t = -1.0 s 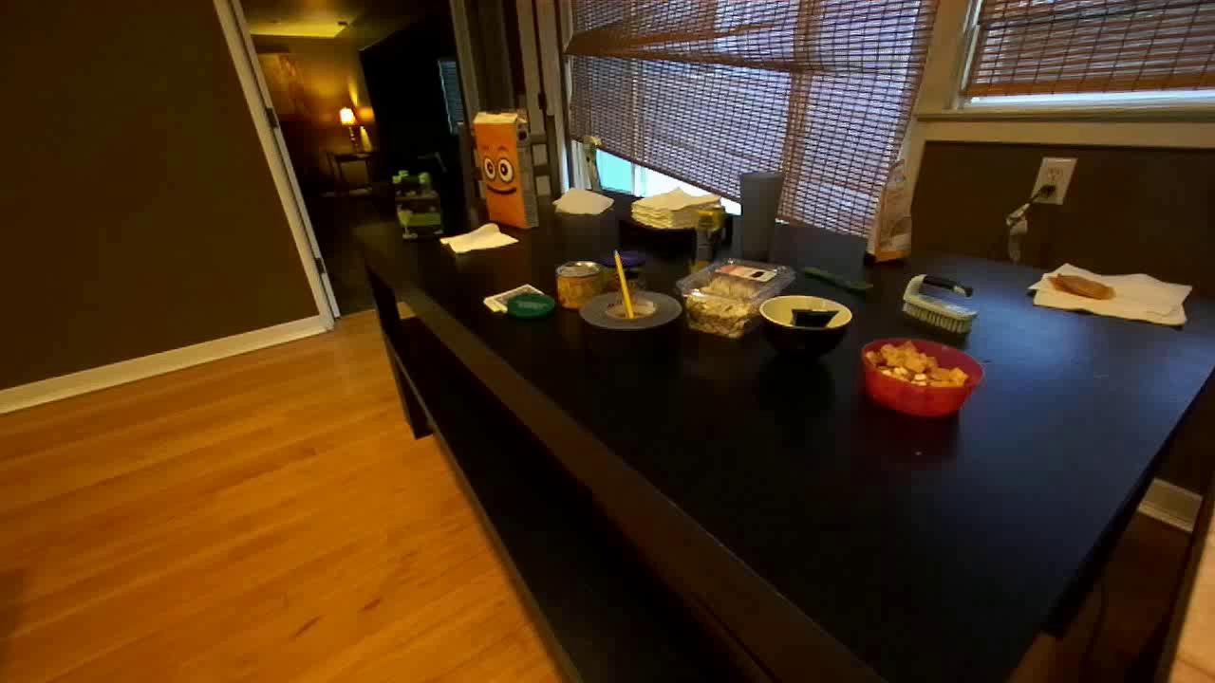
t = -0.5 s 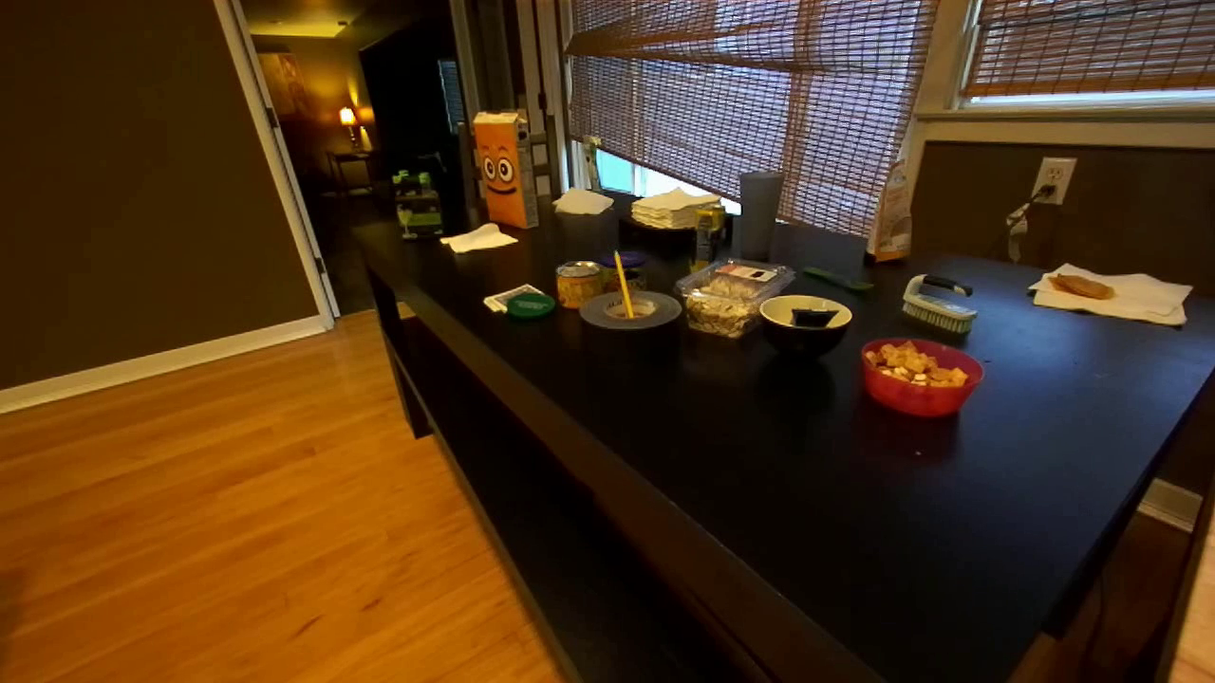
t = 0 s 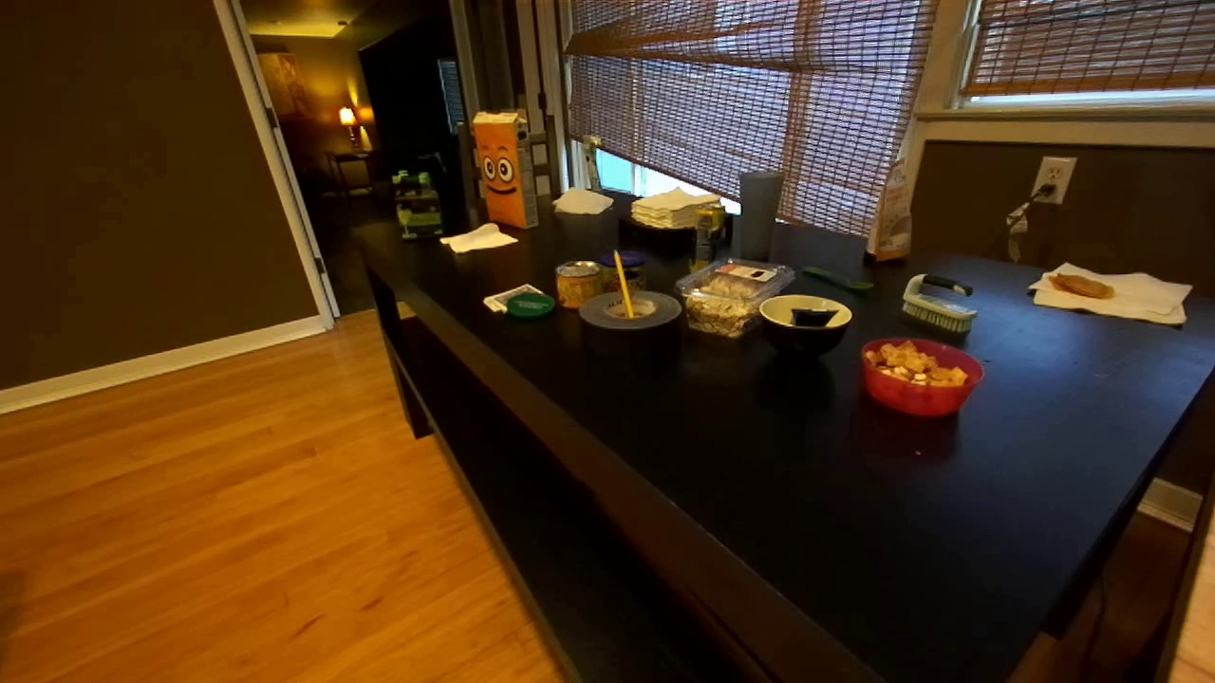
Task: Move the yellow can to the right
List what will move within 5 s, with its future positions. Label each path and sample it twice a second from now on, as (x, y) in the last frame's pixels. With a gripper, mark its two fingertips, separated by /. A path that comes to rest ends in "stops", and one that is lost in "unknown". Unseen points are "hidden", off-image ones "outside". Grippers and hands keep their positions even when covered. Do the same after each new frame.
gripper: outside (859, 1)/outside (788, 66)/(737, 70) (778, 103)/(731, 111) (770, 117)/(724, 125) (765, 132)/(719, 139) (747, 163)/(701, 169) (743, 187)/(698, 192) (735, 200)/(690, 204) (732, 209)/(688, 212) (726, 217)/(696, 220)

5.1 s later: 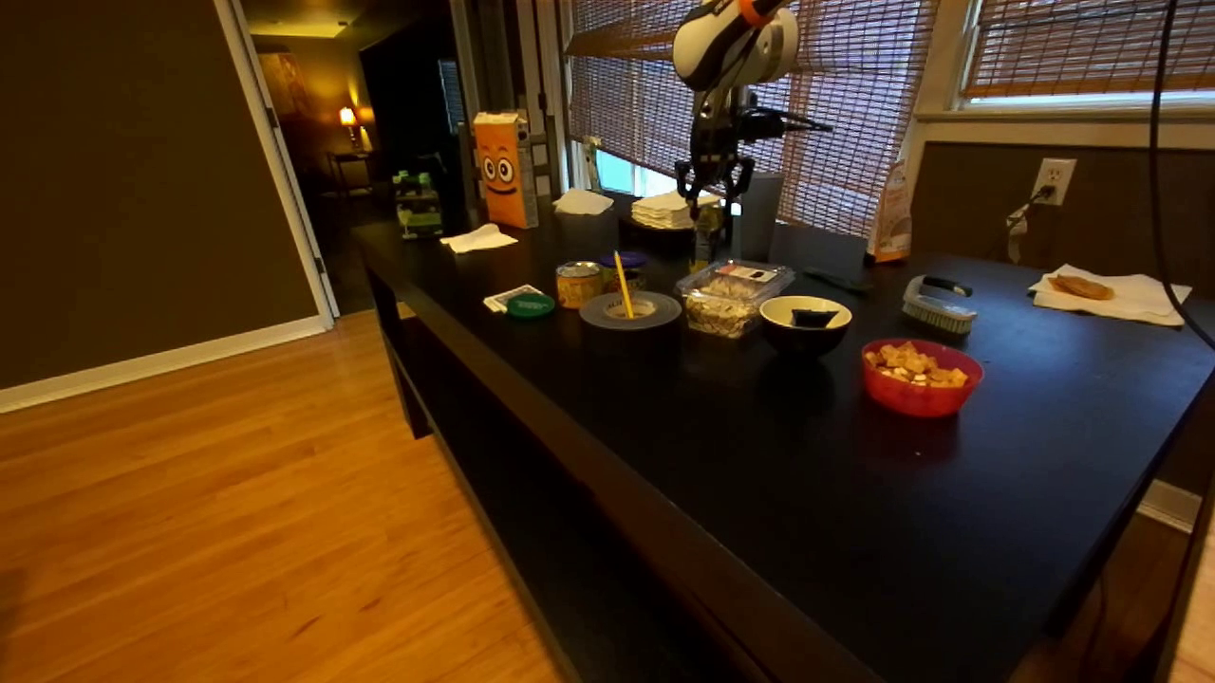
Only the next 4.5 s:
yellow spray can: (710, 235) (732, 223) (753, 211) (775, 202) (793, 205) (814, 209) (858, 220) (900, 228) (931, 235) (940, 239)
gripper: (727, 217)/(696, 220) (731, 216)/(701, 220) (756, 182)/(725, 187) (801, 178)/(767, 183) (814, 185)/(780, 190) (834, 183)/(800, 189) (884, 196)/(849, 199) (921, 211)/(889, 209) (955, 214)/(925, 209) (963, 211)/(926, 203)

